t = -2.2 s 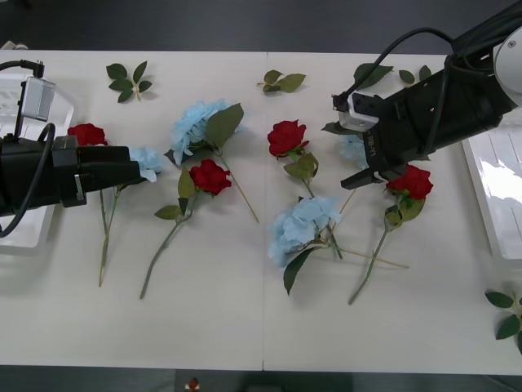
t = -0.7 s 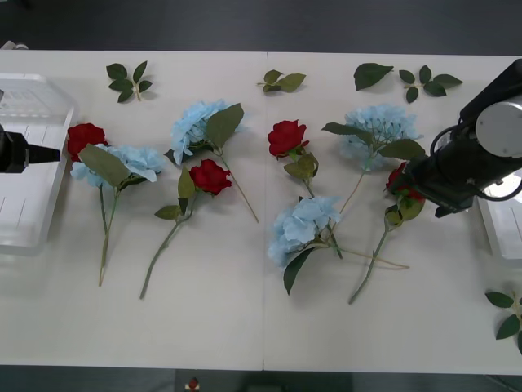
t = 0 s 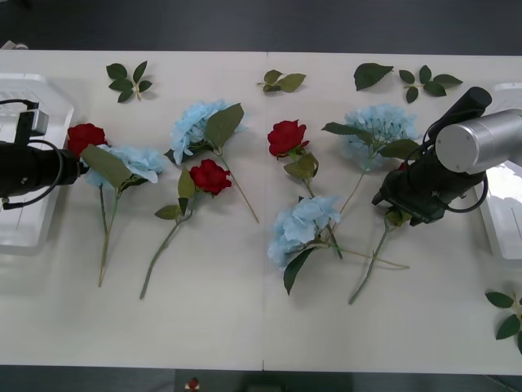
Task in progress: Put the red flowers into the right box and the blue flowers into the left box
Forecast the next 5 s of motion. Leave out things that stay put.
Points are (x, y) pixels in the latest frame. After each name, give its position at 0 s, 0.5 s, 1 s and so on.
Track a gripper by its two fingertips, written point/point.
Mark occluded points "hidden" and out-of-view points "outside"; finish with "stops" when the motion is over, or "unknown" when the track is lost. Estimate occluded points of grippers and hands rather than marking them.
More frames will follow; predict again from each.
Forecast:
red rose: (399, 211) (397, 201) (398, 178) hidden hidden (515, 154) stops
blue hydrangea: (374, 145) (372, 143) (369, 139) (379, 134) (386, 130) stops
red rose: (91, 166) (92, 166) (93, 166) (98, 165) (102, 161) (96, 140) (93, 145) (91, 158) (90, 170) stops
blue hydrangea: (119, 178) (133, 183) (140, 186) (136, 189) (133, 191) (132, 186) stops
robot's left gripper: (93, 165)/(56, 168) (116, 172)/(80, 174) (122, 177)/(95, 176) (121, 190)/(98, 191) (115, 191)/(114, 191) (104, 166)/(103, 166) (103, 153)/(96, 153) (119, 148)/(74, 151) (88, 156)/(45, 155) (70, 183)/(25, 184) (96, 177)/(54, 179)
robot's right gripper: (376, 203)/(408, 221) (395, 213)/(395, 213) (395, 176)/(395, 176) (499, 112)/(500, 112) outside outside (480, 138)/outside (420, 134)/(453, 133) (374, 155)/(413, 151) (369, 158)/(409, 153) (378, 159)/(393, 157)

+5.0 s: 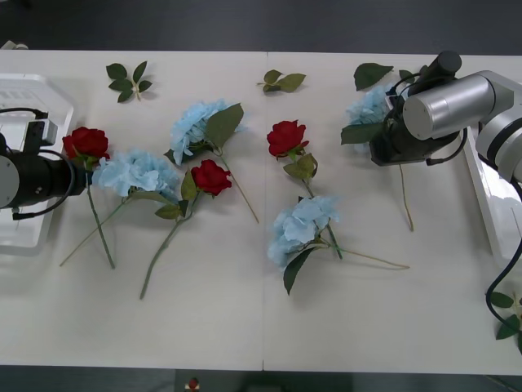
blue hydrangea: (384, 129) (375, 91) (366, 53) (324, 57) (274, 72) (215, 72) (200, 66) (194, 63) (193, 62) (120, 40) (29, 12)
robot's left gripper: (96, 177)/(54, 179) (96, 173)/(53, 175) (111, 186)/(77, 188) (132, 185)/(95, 189) (96, 200)/(54, 200) (157, 216)/(128, 197) (220, 216)/(197, 180) (239, 192)/(222, 165) (230, 178)/(230, 177) (217, 174)/(217, 174) (106, 138)/(106, 138)
robot's right gripper: (378, 159)/(393, 157) (384, 152)/(384, 152) (380, 91)/(380, 91) (346, 98)/(346, 98) (275, 114)/(275, 114) (219, 116)/(220, 116) (197, 109)/(197, 109) (197, 109)/(197, 109) (197, 107)/(197, 106) (189, 126)/(198, 104) (227, 154)/(234, 112)

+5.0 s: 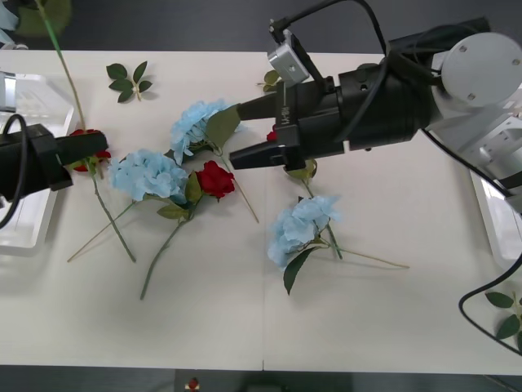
blue hydrangea: (29, 12) hidden hidden hidden hidden (11, 159) stops
blue hydrangea: (309, 238) (309, 238) (309, 238) (309, 238) (308, 237) (308, 237) (307, 226) (282, 162) (244, 109) (208, 84) (202, 65)
robot's left gripper: (106, 138)/(106, 138) outside outside outside outside (29, 190)/outside (106, 187)/(64, 192) (109, 176)/(67, 181) (113, 176)/(73, 184) (105, 181)/(62, 186) (146, 214)/(115, 194)
robot's right gripper: (227, 154)/(234, 112) (341, 215)/(336, 173) (364, 242)/(364, 202) (354, 251)/(367, 214) (349, 265)/(361, 228) (332, 258)/(338, 241) (333, 248)/(333, 248) (304, 192)/(304, 192) (253, 147)/(253, 147) (216, 135)/(217, 135) (206, 119)/(206, 119)

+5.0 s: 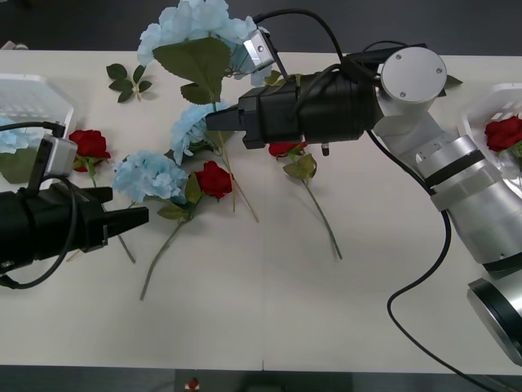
blue hydrangea: (202, 65) (189, 56) (189, 55) (188, 52) (177, 36) hidden hidden hidden (0, 131) stops
robot's left gripper: (146, 214)/(115, 194) (233, 225)/(203, 194) (242, 191)/(220, 173) (229, 180)/(229, 180) (220, 169)/(220, 169) (96, 141)/(96, 141) outside outside outside outside (75, 188)/(41, 181)
robot's right gripper: (206, 119)/(206, 119) (189, 116)/(189, 116) (189, 115)/(189, 115) (189, 113)/(189, 113) (184, 114)/(193, 110) (196, 119)/(210, 109) (263, 160)/(274, 139) (304, 164)/(326, 148) (297, 159)/(327, 149) (298, 164)/(328, 156) (299, 177)/(326, 168)

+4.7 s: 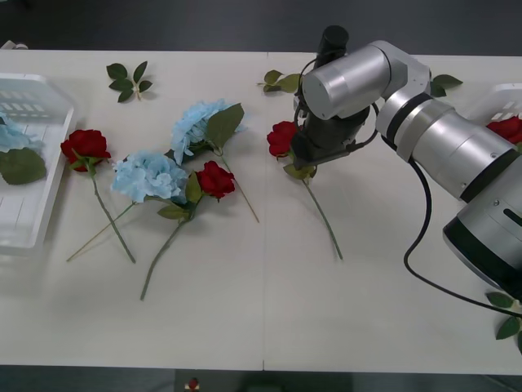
red rose: (298, 164) (304, 165) (305, 164) (321, 156) (401, 117) (445, 110) (438, 150) (431, 182) stops
red rose: (91, 171) (91, 171) (91, 171) (89, 171) (88, 157) (108, 138) (161, 110) (215, 85) (247, 79) (257, 79) (266, 72)
robot's left gripper: outside (103, 188)/(64, 182) (115, 183)/(75, 181) (102, 195)/(89, 195) (113, 187)/(112, 187) (85, 168)/(85, 168) (148, 135)/(148, 135) (231, 134)/(231, 134) (274, 126)/(274, 126) (280, 128)/(279, 128) (281, 126)/(281, 126)
robot's right gripper: (298, 166)/(327, 156) (307, 179)/(322, 173) (313, 175)/(314, 175) (311, 175)/(311, 175) (390, 120)/(390, 120) (478, 114)/(487, 112) (449, 156)/(479, 143) (426, 174)/(452, 160) (404, 181)/(432, 174) (401, 157)/(405, 151) (355, 193)/(360, 180)

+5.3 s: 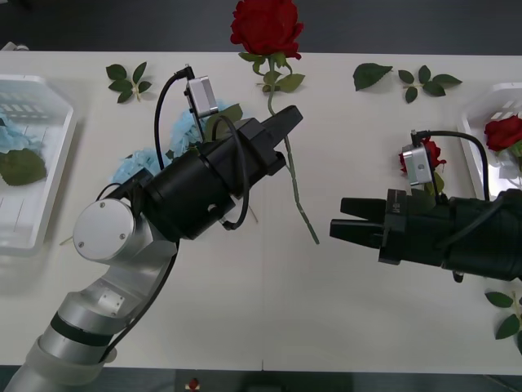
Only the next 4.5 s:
red rose: (272, 68) (273, 65) (273, 65) (275, 63) (319, 88) (448, 97) (496, 117) (520, 140) (517, 145) (516, 145)
robot's left gripper: (296, 110)/(295, 110) (299, 107)/(299, 107) (299, 107)/(299, 107) (293, 112)/(282, 114) (200, 172)/(191, 161) (88, 221)/(71, 196) (96, 181)/(59, 152) (113, 213)/(80, 189) (130, 216)/(98, 188) (148, 237)/(117, 212)
robot's right gripper: (331, 224)/(340, 205) (284, 204)/(297, 187) (270, 190)/(272, 188) (268, 187)/(269, 186) (327, 191)/(327, 190) (492, 185)/(493, 185) outside outside outside (508, 170)/outside

